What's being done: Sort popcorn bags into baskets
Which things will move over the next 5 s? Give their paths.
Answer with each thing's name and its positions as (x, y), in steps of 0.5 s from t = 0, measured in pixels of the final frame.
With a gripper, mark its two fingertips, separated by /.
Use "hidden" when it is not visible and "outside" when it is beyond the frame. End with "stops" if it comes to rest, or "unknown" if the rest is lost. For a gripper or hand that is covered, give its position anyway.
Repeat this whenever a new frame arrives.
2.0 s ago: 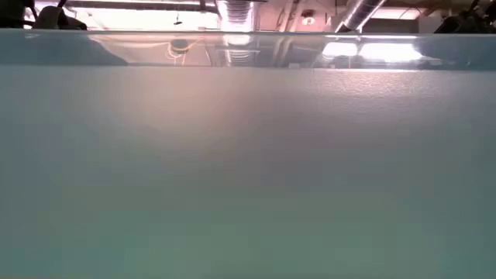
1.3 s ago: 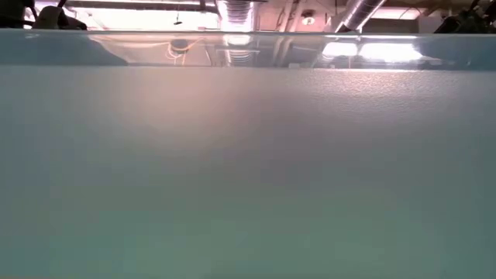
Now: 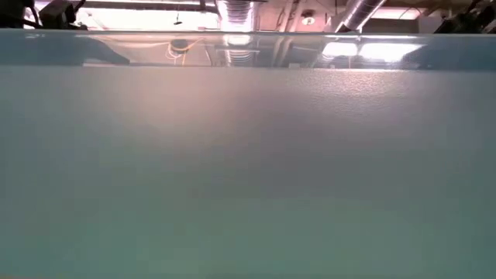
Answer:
red popcorn bag: hidden hidden hidden hidden hidden hidden hidden hidden (372, 43) (376, 19) (265, 25)
right gripper: outside outside outside outside outside outside outside outside (391, 35)/(407, 37) (403, 16)/(419, 19) (320, 35)/(338, 39)

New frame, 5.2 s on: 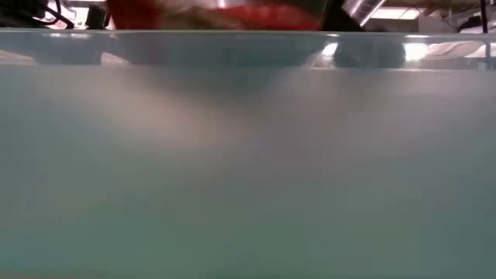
red popcorn bag: (221, 27) (198, 87) (174, 147) (151, 208) stops
red popcorn bag: hidden hidden hidden hidden hidden hidden hidden hidden hidden (335, 28) (383, 55)
right gripper: (287, 43)/(306, 47) (299, 44)/(323, 47) (312, 45)/(339, 47) (324, 46)/(356, 47) (287, 101)/(333, 101) (283, 171)/(324, 171) (285, 190)/(316, 190) (297, 175)/(311, 175) (322, 96)/(336, 97) (367, 23)/(383, 27) (409, 52)/(426, 56)

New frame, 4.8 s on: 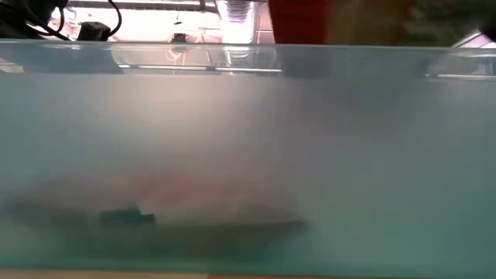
red popcorn bag: (364, 31) (404, 82) (411, 217) stops
red popcorn bag: hidden hidden hidden hidden hidden hidden hidden hidden hidden (241, 27) (173, 45)
right gripper: (407, 23)/(422, 27) (410, 85)/(430, 89) (398, 148)/(435, 153) (358, 63)/(389, 70) (311, 113)/(350, 113) (280, 162)/(319, 162) (272, 186)/(297, 186) (272, 156)/(286, 157) (265, 93)/(278, 96) (253, 40)/(265, 44) (210, 64)/(223, 68)

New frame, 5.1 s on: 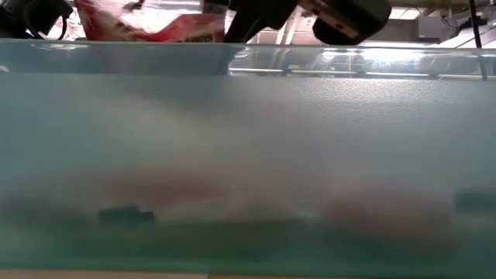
red popcorn bag: (151, 208) (151, 208) (151, 212) (151, 212) (151, 212) (151, 213) (151, 214) (151, 215) (151, 217) stops
red popcorn bag: (159, 50) (185, 88) (167, 163) (167, 163) (167, 163) (167, 164) (167, 165) (167, 167) (161, 168) (155, 169) (149, 170)
right gripper: (201, 70)/(215, 74) (215, 85)/(239, 89) (205, 80)/(255, 85) (207, 53)/(243, 75) (213, 101)/(234, 101) (222, 123)/(242, 123) (225, 135)/(245, 135) (228, 146)/(248, 146) (206, 127)/(230, 128) (183, 105)/(211, 107) (159, 83)/(191, 87)

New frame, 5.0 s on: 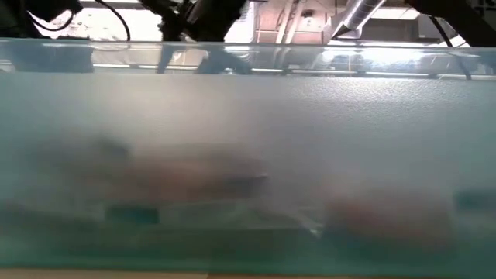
right gripper: (157, 81)/(190, 85) (153, 89)/(186, 93) (152, 93)/(187, 94) (163, 112)/(201, 112) (174, 154)/(213, 154) (180, 177)/(216, 177) (187, 190)/(211, 190) (189, 186)/(202, 186) (182, 167)/(195, 167) (218, 102)/(231, 104) (269, 15)/(281, 19)

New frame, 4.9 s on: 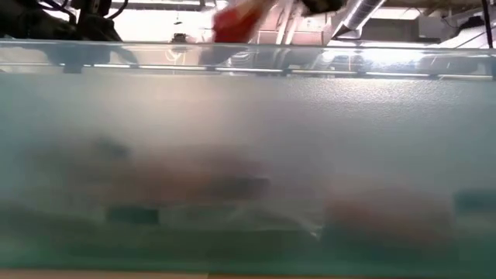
red popcorn bag: (239, 22) (315, 48) (356, 81) (374, 120) (392, 159) (395, 169) (395, 172) stops
right gripper: (256, 8)/(267, 12) (322, 44)/(337, 48) (355, 75)/(378, 79) (366, 102)/(400, 106) (378, 130)/(422, 134) (365, 112)/(409, 121) (346, 83)/(388, 98) (329, 68)/(372, 84) (316, 76)/(353, 85) (271, 62)/(301, 78) (262, 60)/(291, 78)

